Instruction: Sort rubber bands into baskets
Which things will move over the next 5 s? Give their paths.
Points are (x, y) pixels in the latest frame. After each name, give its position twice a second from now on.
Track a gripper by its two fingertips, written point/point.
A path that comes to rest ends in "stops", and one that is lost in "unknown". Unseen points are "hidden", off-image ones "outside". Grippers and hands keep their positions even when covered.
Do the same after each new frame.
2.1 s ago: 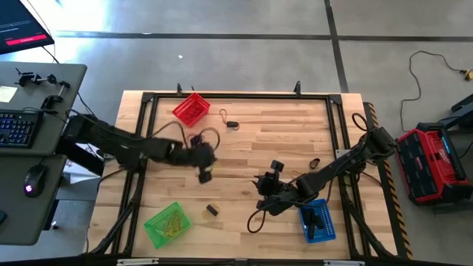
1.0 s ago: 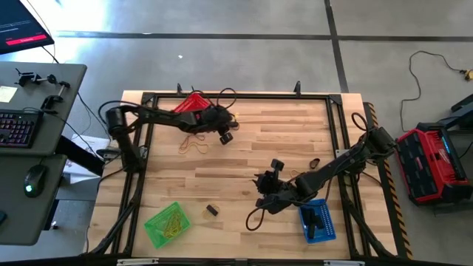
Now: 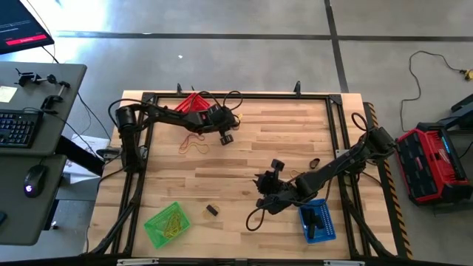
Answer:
small black band: hidden (241, 155) (244, 162) (249, 173) (253, 180) (260, 188) (276, 199) hidden hidden hidden hidden
robot's left gripper: (229, 124)/(229, 124) (235, 138)/(235, 138) (243, 165)/(243, 165) (248, 173)/(248, 173) (249, 176)/(249, 176) (256, 178)/(255, 184) (255, 177)/(254, 183) (254, 178)/(254, 184) stops
robot's right gripper: (254, 179)/(255, 175) (254, 179)/(255, 175) (254, 180)/(256, 173) (251, 181)/(254, 174) (252, 178)/(253, 177) (262, 186)/(262, 186) (287, 203)/(287, 203) (315, 222)/(316, 221) (318, 221)/(318, 221) (319, 222)/(319, 222) (315, 221)/(317, 218)

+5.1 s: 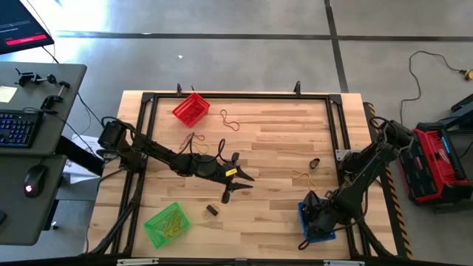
robot's right gripper: (315, 221)/(317, 218) (315, 214)/(319, 208) (297, 185)/(300, 178) (301, 174)/(303, 168) (300, 174)/(301, 170) (284, 167)/(284, 167) (296, 174)/(297, 171) (305, 177)/(307, 172) (304, 177)/(304, 176) (290, 178)/(290, 178) (299, 176)/(300, 172)

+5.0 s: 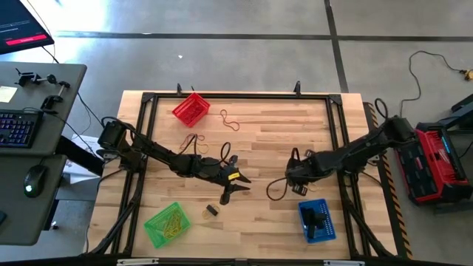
robot's right gripper: (299, 176)/(300, 172) (299, 174)/(300, 170) (295, 171)/(297, 167) (295, 168)/(297, 165) (297, 171)/(299, 168) (293, 174)/(294, 172) (300, 173)/(301, 171) (301, 173)/(301, 172) (293, 172)/(293, 172) (277, 179)/(277, 179) (271, 182)/(271, 182)

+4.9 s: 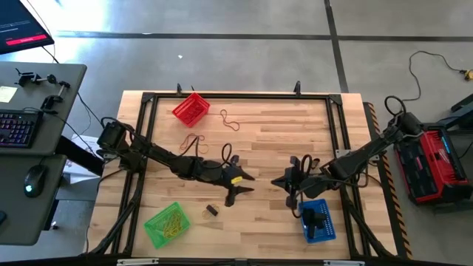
yellow rubber band: hidden hidden (267, 189) (268, 191) (267, 190) (265, 188) (250, 190) (211, 216) (175, 230) (171, 228) (166, 225)
robot's left gripper: (255, 180)/(254, 189) (256, 176)/(256, 186) (262, 179)/(262, 187) (262, 180)/(262, 186) (264, 181)/(264, 186) (263, 183)/(263, 183) (251, 185)/(251, 185) (213, 214)/(213, 214) (184, 229)/(184, 229) (169, 227)/(169, 227) (159, 213)/(159, 213)
robot's right gripper: (272, 182)/(272, 182) (270, 183)/(270, 183) (270, 185)/(270, 185) (271, 189)/(271, 189) (270, 189)/(270, 189) (271, 190)/(271, 190) (271, 188)/(271, 188) (271, 193)/(271, 193) stops

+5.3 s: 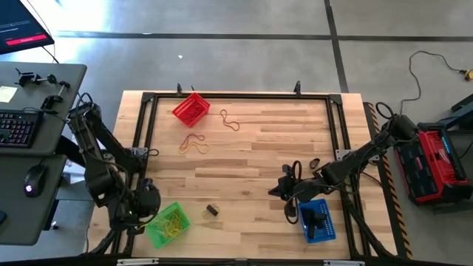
robot's left gripper: (157, 213)/(157, 213) (152, 210)/(152, 210) (159, 220)/(159, 220) (163, 227)/(163, 227) (168, 223)/(168, 223) (173, 215)/(173, 215) (178, 211)/(178, 211) (177, 213)/(177, 213) (177, 212)/(177, 214) (173, 212)/(173, 217) (182, 204)/(182, 205)

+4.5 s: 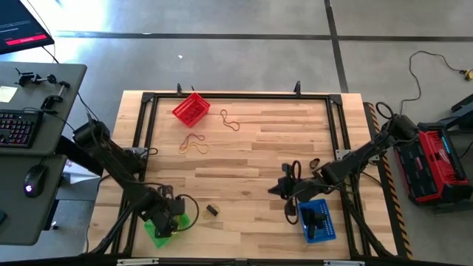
robot's left gripper: (173, 212)/(173, 217) (182, 204)/(182, 205) (190, 173)/(190, 173) (191, 151)/(192, 151) (187, 137)/(191, 141) (186, 137)/(191, 140) (191, 140)/(191, 140) (196, 137)/(196, 137) (196, 122)/(196, 122) (192, 105)/(192, 105) (184, 91)/(184, 91)
robot's right gripper: (268, 192)/(268, 192) (267, 187)/(267, 187) (267, 187)/(267, 187) (266, 183)/(266, 183) (265, 181)/(265, 181) stops

